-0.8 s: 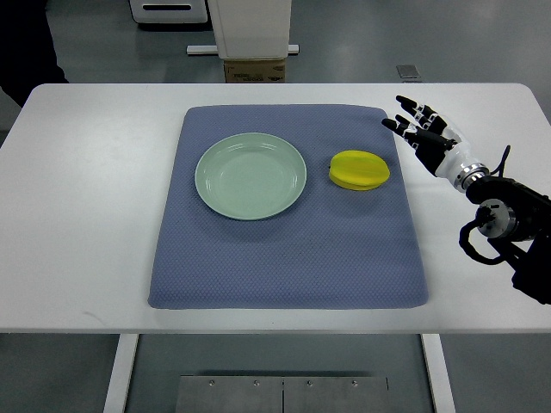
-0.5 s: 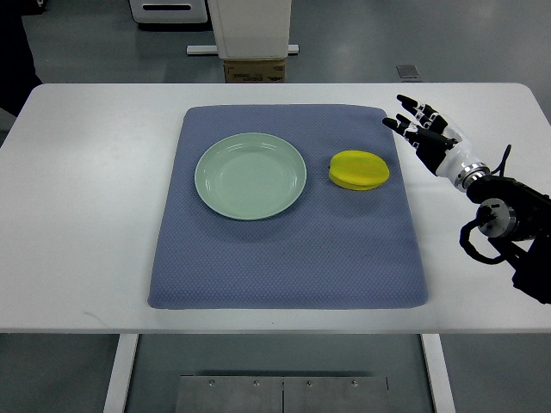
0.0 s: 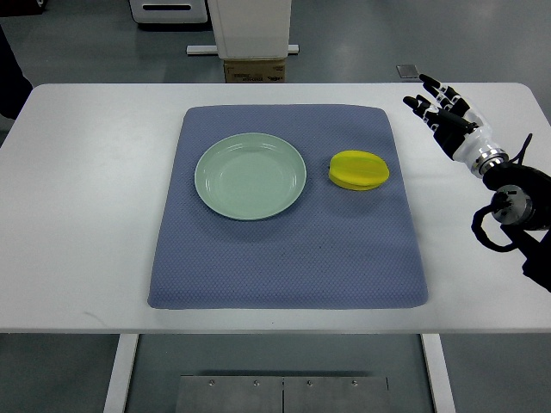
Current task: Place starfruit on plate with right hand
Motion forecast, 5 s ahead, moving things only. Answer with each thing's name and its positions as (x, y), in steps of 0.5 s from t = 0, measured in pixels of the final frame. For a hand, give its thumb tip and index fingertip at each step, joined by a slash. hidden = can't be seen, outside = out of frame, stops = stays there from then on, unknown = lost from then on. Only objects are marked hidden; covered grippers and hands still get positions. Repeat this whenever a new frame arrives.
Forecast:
yellow starfruit: (359, 170) (359, 170) (359, 170) (359, 170) (359, 170) (359, 170) (359, 170) (359, 171) (357, 172) (356, 167) (349, 149)
black and white robot hand: (405, 100)/(420, 77) (422, 78)/(440, 56) (398, 68)/(417, 36) (364, 131)/(369, 81) (342, 169)/(339, 115) (332, 181)/(328, 129) (331, 188)/(325, 138) (336, 194)/(330, 146) (338, 200)/(332, 155) (338, 180)/(333, 147) (330, 157)/(327, 128)

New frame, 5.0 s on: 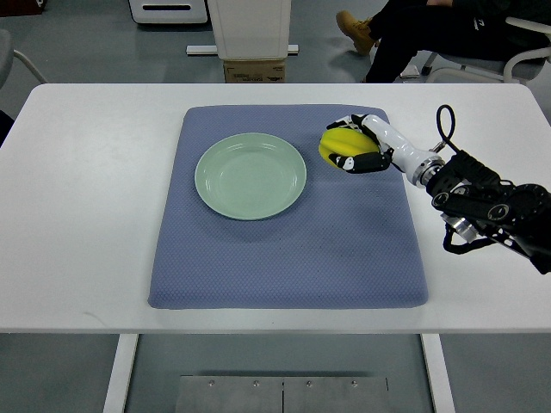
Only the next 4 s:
yellow starfruit: (349, 149) (311, 137) (274, 125) (280, 129) (271, 160) (266, 176) stops
black and white robot hand: (330, 157)/(327, 128) (292, 145)/(289, 114) (254, 133)/(250, 101) (260, 136)/(257, 106) (264, 150)/(262, 109) (263, 150)/(265, 102) (270, 140)/(279, 92) (309, 129)/(326, 87) (369, 110)/(391, 87)

